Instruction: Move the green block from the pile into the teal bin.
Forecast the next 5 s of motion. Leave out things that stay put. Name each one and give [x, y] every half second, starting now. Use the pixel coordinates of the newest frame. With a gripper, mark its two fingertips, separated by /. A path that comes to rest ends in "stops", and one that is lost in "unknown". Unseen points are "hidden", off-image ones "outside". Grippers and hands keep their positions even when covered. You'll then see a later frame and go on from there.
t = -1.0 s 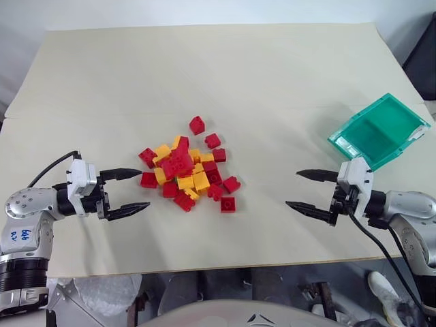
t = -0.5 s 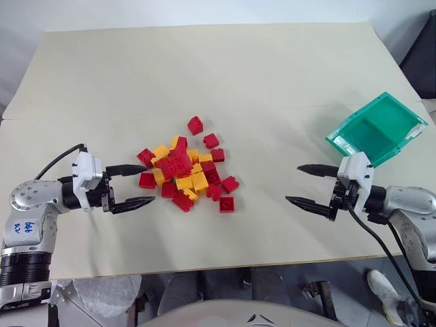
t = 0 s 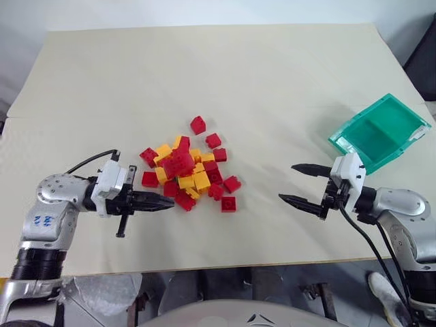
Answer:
green block: [182, 172] [184, 172] [181, 173] [182, 172] [181, 172] [181, 183] [185, 172] [238, 145] [284, 169] stops
pile of red and yellow blocks: [189, 169] [192, 164] [189, 164] [189, 164] [189, 164] [189, 166] [191, 165] [196, 164] stops
left gripper: [170, 200]/[175, 204] [178, 155]/[182, 157] [157, 165]/[162, 174] [151, 157]/[160, 190] [183, 160]/[188, 187] [173, 179]/[179, 207] [184, 162]/[189, 185] [234, 136]/[240, 159] [267, 151]/[266, 182] [193, 135]/[198, 165] [174, 143]/[180, 178]
right gripper: [291, 167]/[278, 195] [289, 166]/[274, 193] [285, 161]/[271, 189] [281, 160]/[268, 188] [283, 166]/[268, 192] [285, 165]/[269, 191] [284, 159]/[267, 185] [315, 158]/[294, 182] [343, 158]/[318, 182] [369, 170]/[341, 194] [301, 156]/[277, 170]

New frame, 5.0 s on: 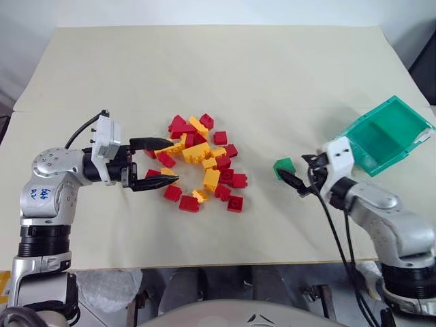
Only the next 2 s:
green block: [284, 169] [281, 165] [363, 129] [354, 135] [352, 132]
left gripper: [174, 143]/[180, 178] [175, 141]/[182, 175] [176, 138]/[183, 173] [174, 131]/[185, 163] [135, 148]/[151, 176]
right gripper: [301, 156]/[277, 170] [283, 159]/[270, 166] [372, 129]/[354, 131] [386, 119]/[362, 119] [326, 141]/[307, 166]

